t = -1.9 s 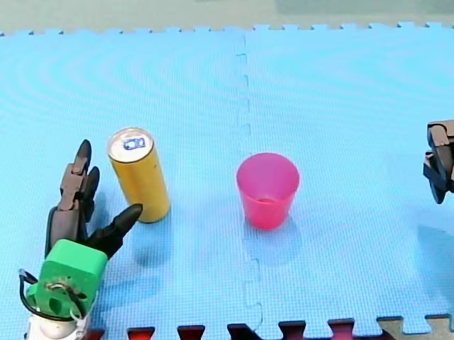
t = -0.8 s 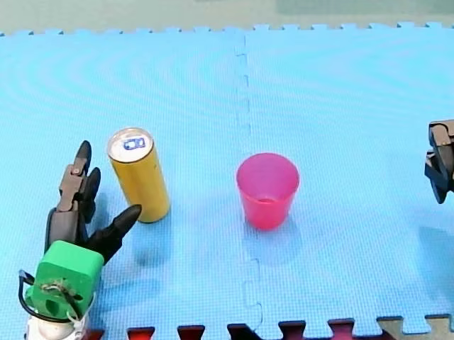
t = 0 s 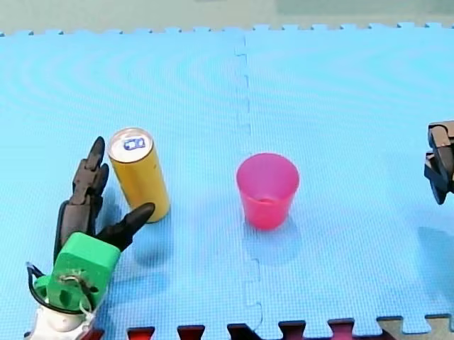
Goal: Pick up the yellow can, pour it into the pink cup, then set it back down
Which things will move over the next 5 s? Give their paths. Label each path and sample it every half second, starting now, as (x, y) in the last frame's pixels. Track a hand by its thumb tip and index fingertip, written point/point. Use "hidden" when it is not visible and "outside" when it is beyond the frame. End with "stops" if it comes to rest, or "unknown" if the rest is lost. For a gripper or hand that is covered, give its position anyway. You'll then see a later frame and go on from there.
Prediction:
yellow can: (140, 176) (140, 176) (143, 174) (145, 171) (141, 171) (140, 171) (141, 170) (143, 167) (136, 160) (129, 156) (141, 142)
left robot hand: (152, 205)/(100, 138) (165, 200)/(113, 130) (170, 200)/(118, 128) (173, 191)/(124, 123) (163, 179)/(116, 115) (162, 171)/(116, 109) (167, 171)/(122, 110) (167, 169)/(135, 119) (155, 159)/(119, 125) (145, 152)/(109, 126) (162, 143)/(131, 107)

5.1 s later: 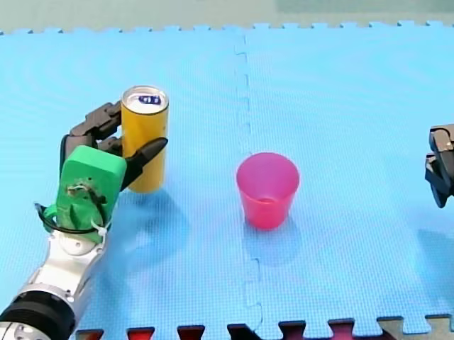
yellow can: (144, 139) (161, 132) (173, 137) (196, 139) (201, 138) (182, 124) (162, 83) (175, 92) (187, 101) (200, 110) (205, 116)
left robot hand: (166, 140)/(136, 102) (185, 139)/(155, 89) (196, 145)/(170, 94) (219, 149)/(198, 95) (225, 151)/(207, 94) (208, 141)/(192, 80) (189, 103)/(170, 38) (201, 116)/(186, 50) (213, 126)/(202, 59) (225, 136)/(217, 68) (228, 143)/(223, 76)
right robot hand: (441, 206)/(450, 186) (438, 207)/(445, 187) (436, 207)/(444, 188) (432, 206)/(439, 189) (429, 209)/(436, 189) (429, 210)/(435, 190) (430, 210)/(437, 190) (430, 210)/(436, 190) (428, 209)/(434, 189) stops

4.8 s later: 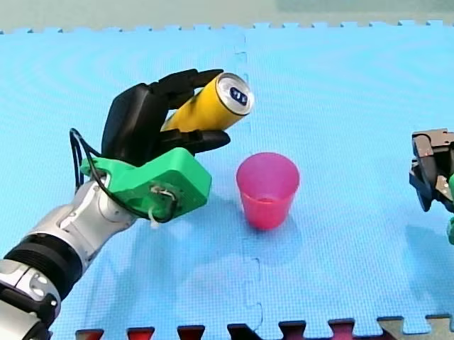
yellow can: (204, 113) (205, 120) (204, 123) (202, 121) (202, 121) (201, 123) (203, 124) (201, 123) (195, 123) (193, 123) (186, 128)
left robot hand: (229, 139)/(222, 72) (227, 149)/(224, 82) (224, 154)/(225, 87) (221, 154)/(224, 86) (221, 153)/(224, 85) (216, 154)/(227, 87) (216, 155)/(228, 88) (216, 155)/(229, 88) (214, 154)/(219, 86) (214, 150)/(211, 81) (211, 150)/(194, 83)

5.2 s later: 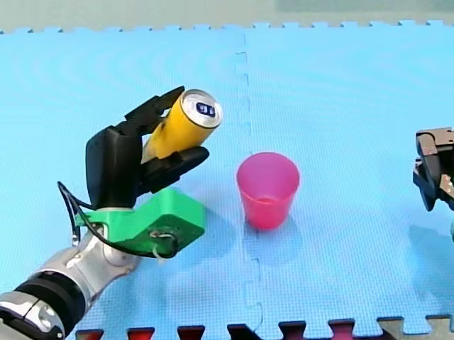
yellow can: (180, 133) (174, 149) (138, 149) (118, 148) (116, 154) (125, 156) (137, 164) (142, 166) (144, 169) (148, 172) (147, 173)
left robot hand: (207, 152)/(183, 88) (200, 161)/(175, 102) (160, 152)/(121, 106) (139, 148)/(94, 110) (135, 154)/(87, 120) (143, 155)/(95, 124) (154, 162)/(109, 131) (159, 163)/(115, 132) (161, 165)/(118, 135) (165, 169)/(122, 137) (167, 171)/(121, 137)
right robot hand: (430, 209)/(436, 188) (431, 209)/(438, 188) (433, 208)/(440, 188) (437, 207)/(445, 187) (439, 206)/(447, 186) (442, 205)/(450, 185) (447, 205)/(453, 184) (451, 203)/(453, 182) (453, 199)/(453, 178) outside outside

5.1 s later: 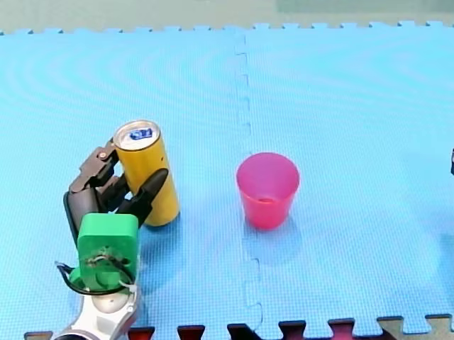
yellow can: (147, 173) (146, 173) (149, 177) (154, 182) (145, 183) stops
left robot hand: (167, 171)/(121, 137) (166, 171)/(119, 138) (170, 176)/(123, 139) (178, 184)/(133, 137) (175, 180)/(120, 127) (179, 184)/(104, 125) (177, 183)/(96, 126) (157, 180)/(80, 125) (157, 194)/(82, 134) (162, 217)/(97, 148) (163, 229)/(106, 155)

